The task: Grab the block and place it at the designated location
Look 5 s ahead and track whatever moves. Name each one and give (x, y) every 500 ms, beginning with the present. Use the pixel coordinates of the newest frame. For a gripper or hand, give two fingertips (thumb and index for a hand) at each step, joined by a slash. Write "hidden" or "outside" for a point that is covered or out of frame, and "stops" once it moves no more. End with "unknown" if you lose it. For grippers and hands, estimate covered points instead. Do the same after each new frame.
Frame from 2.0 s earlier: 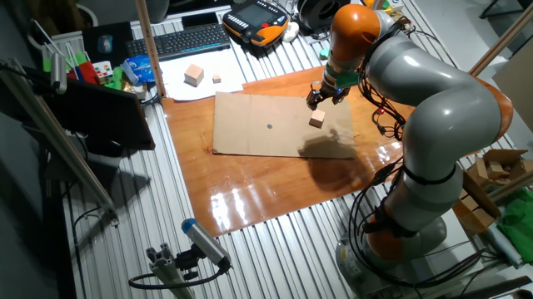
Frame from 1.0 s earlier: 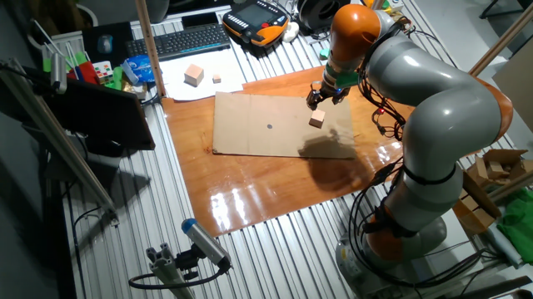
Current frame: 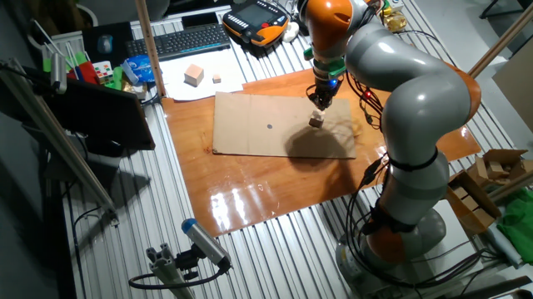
human hand: outside (176, 4)/(171, 9) (176, 15)/(172, 20) stops
gripper: (320, 108)/(325, 105) (322, 107)/(322, 107) (322, 107)/(322, 107) (322, 107)/(322, 107) (321, 107)/(322, 107) (321, 107)/(321, 107) (320, 106)/(320, 106) (312, 109)/(318, 104) (308, 113)/(319, 102) (308, 115)/(321, 104) (308, 117)/(321, 106)

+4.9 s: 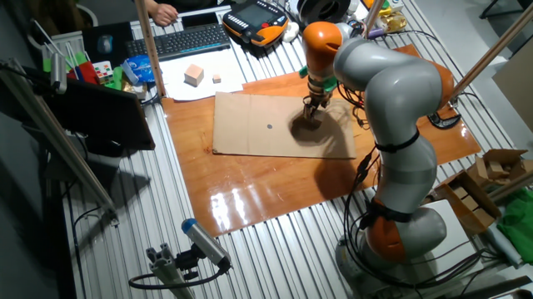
wooden block: (316, 119) (316, 119) (316, 119) (316, 118) (313, 112) (305, 108) (303, 108) (306, 107) (306, 106) (296, 106) (279, 115)
gripper: (308, 117)/(321, 106) (308, 119)/(322, 107) (309, 121)/(322, 109) (310, 121)/(319, 112) (308, 117)/(317, 110) (299, 113)/(310, 107) (294, 115)/(307, 111) (297, 113)/(309, 109) (296, 113)/(309, 110) (287, 112)/(300, 109) (272, 114)/(285, 113)

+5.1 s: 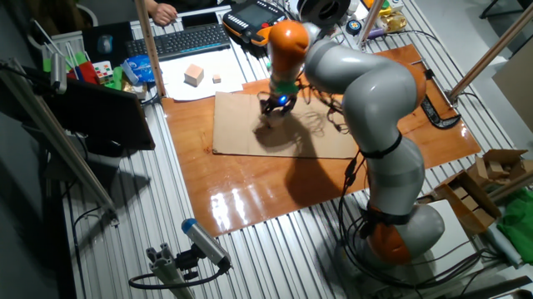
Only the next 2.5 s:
human hand: (176, 14)/(172, 18) (176, 14)/(172, 18) (176, 14)/(172, 18) (176, 14)/(172, 18) (176, 14)/(172, 18) (189, 14)/(184, 21)
gripper: (270, 115)/(282, 114) (265, 120)/(278, 118) (263, 122)/(277, 120) (264, 120)/(279, 118) (273, 120)/(284, 118) (292, 116)/(293, 115)

